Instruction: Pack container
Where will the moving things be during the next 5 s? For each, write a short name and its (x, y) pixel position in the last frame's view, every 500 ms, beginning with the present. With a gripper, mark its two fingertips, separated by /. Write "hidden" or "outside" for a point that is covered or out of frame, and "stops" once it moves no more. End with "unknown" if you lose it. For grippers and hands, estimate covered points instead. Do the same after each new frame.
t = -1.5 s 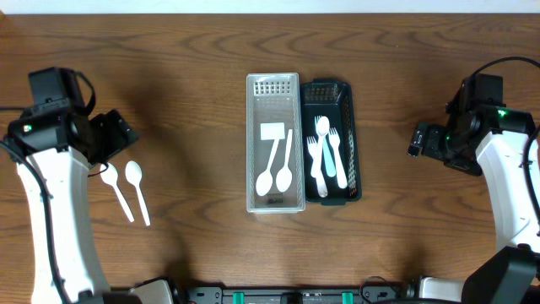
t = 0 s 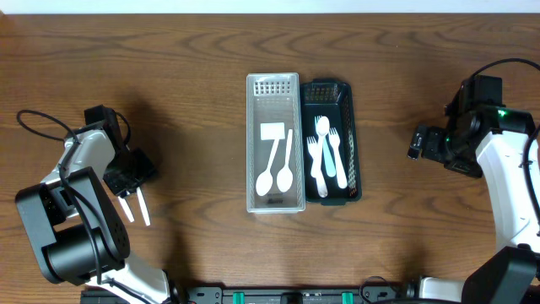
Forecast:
white plastic spoon: (138, 189) (141, 188) (144, 188) (201, 169) (271, 145) (277, 159) (278, 164) stops
robot's left gripper: (136, 190)/(151, 179) (142, 187)/(145, 185) (144, 186)/(144, 185) (167, 158)/(168, 157) (270, 129)/(271, 129) (273, 148)/(287, 151) (176, 110)/(223, 108) (60, 178)/(96, 146) (101, 199)/(130, 172) (105, 203)/(133, 177) (115, 193)/(121, 187)

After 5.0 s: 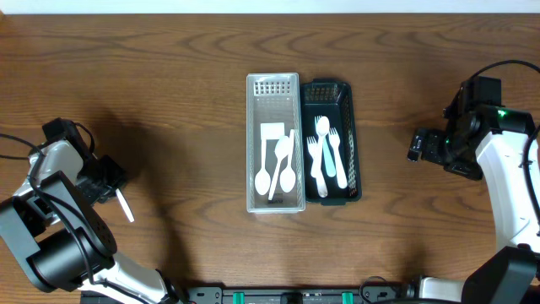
white plastic spoon: (116, 188) (128, 171) (140, 154) (190, 142) (273, 138) stops
robot's left gripper: (115, 193)/(121, 187) (118, 190)/(119, 189) (125, 188)/(126, 187) (210, 139)/(211, 139) (271, 146)/(271, 146) (257, 144)/(289, 154) (169, 85)/(216, 84) (120, 95)/(168, 85) (132, 160)/(184, 156) (129, 211)/(178, 209) (129, 216)/(178, 213)
robot's right gripper: (413, 154)/(454, 168) (412, 154)/(454, 168) (412, 154)/(454, 168) (412, 154)/(454, 168) (412, 154)/(454, 168) (413, 154)/(454, 167) (392, 86)/(435, 90) (401, 72)/(450, 72) (414, 169)/(467, 172) (414, 204)/(465, 207) (413, 211)/(463, 214)

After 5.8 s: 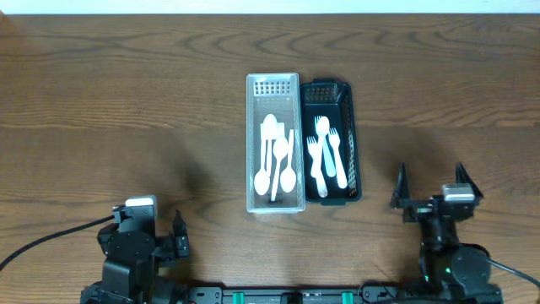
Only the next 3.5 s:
robot's left gripper: (129, 216)/(178, 214) (129, 216)/(178, 214) (129, 216)/(178, 214) (117, 221)/(167, 213) (117, 184)/(164, 172) (141, 172)/(187, 170) (147, 171)/(192, 171) (147, 171)/(192, 172)
robot's right gripper: (404, 163)/(456, 162) (388, 172)/(436, 166) stops

